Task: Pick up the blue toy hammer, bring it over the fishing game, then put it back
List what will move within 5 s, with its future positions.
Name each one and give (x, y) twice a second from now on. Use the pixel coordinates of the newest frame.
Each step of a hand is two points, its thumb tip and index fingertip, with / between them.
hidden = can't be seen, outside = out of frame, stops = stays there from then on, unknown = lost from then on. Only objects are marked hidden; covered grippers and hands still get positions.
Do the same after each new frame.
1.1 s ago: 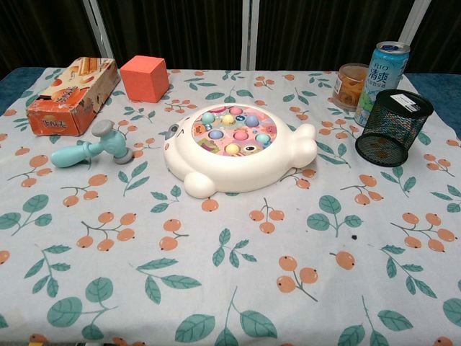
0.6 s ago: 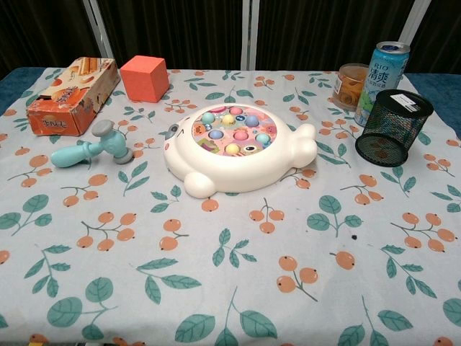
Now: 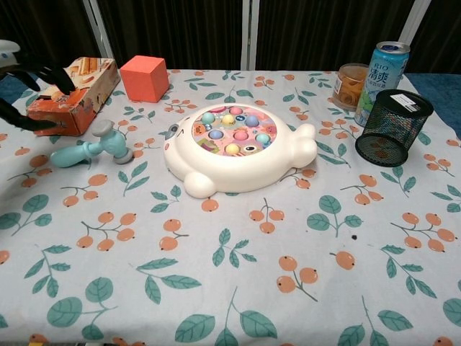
blue toy hammer: (95, 147) (95, 147) (95, 147) (95, 147) (98, 144) (120, 125) (171, 86) (194, 88) (190, 94) (187, 91) (180, 79)
left robot hand: (56, 125)/(73, 90) (86, 153)/(99, 124) (98, 154)/(103, 125) (102, 151)/(105, 126) (104, 148)/(105, 126) (128, 130)/(130, 107) (180, 94)/(184, 68) (204, 94)/(212, 69) (200, 102)/(209, 77) (197, 98)/(205, 74) (191, 86)/(197, 61)

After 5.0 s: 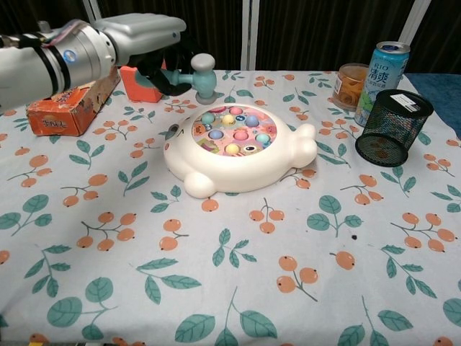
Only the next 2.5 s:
blue toy hammer: (180, 79) (122, 108) (103, 141) (102, 148) stops
left robot hand: (191, 86)/(197, 61) (132, 114)/(137, 89) (112, 146)/(117, 125) (108, 159)/(115, 130) (105, 160)/(124, 125) outside

